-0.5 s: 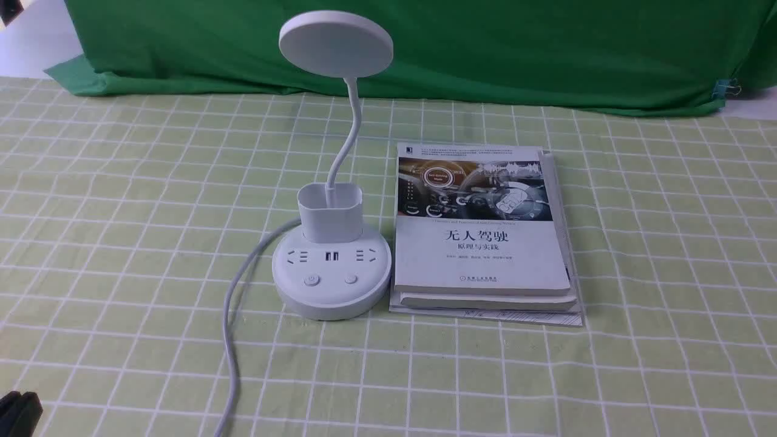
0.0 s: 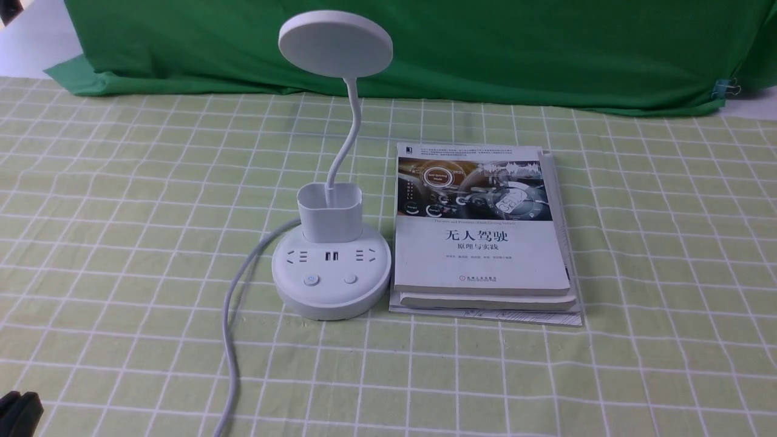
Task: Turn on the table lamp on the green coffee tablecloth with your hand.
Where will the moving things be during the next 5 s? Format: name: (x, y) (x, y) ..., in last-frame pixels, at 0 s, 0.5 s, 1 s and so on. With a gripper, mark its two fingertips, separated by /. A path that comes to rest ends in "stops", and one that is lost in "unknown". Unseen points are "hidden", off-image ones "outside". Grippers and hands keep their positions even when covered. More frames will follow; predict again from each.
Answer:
robot's left gripper: (13, 410)/(20, 411) outside outside outside (201, 266)/(211, 268) (341, 259)/(349, 263) (349, 266)/(356, 270) (348, 264)/(355, 268) (347, 259)/(354, 263) (346, 264)/(354, 268) (348, 268)/(356, 272)

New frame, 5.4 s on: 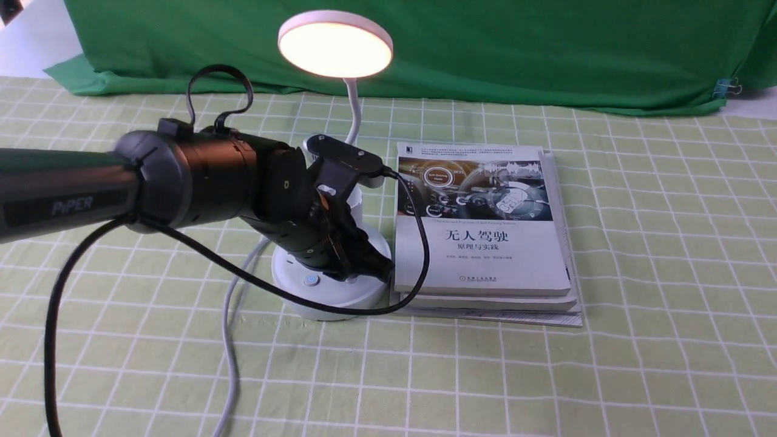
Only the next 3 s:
robot's left gripper: (350, 263)/(357, 267) (303, 248)/(311, 252) (184, 375)/(185, 376) (113, 357)/(115, 358) (43, 307)/(46, 309) outside outside

